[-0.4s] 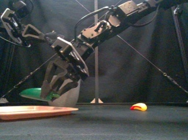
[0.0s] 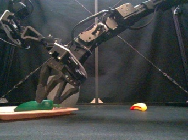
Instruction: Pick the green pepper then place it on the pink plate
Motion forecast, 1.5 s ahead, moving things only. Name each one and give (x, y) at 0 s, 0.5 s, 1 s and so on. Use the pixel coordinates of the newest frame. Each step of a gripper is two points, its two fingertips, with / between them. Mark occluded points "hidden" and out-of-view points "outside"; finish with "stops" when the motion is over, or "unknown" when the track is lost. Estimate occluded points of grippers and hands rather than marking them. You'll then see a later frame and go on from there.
right gripper: (38, 103)/(55, 105) (61, 56)/(68, 67) (89, 39)/(89, 50) (111, 25)/(105, 37)

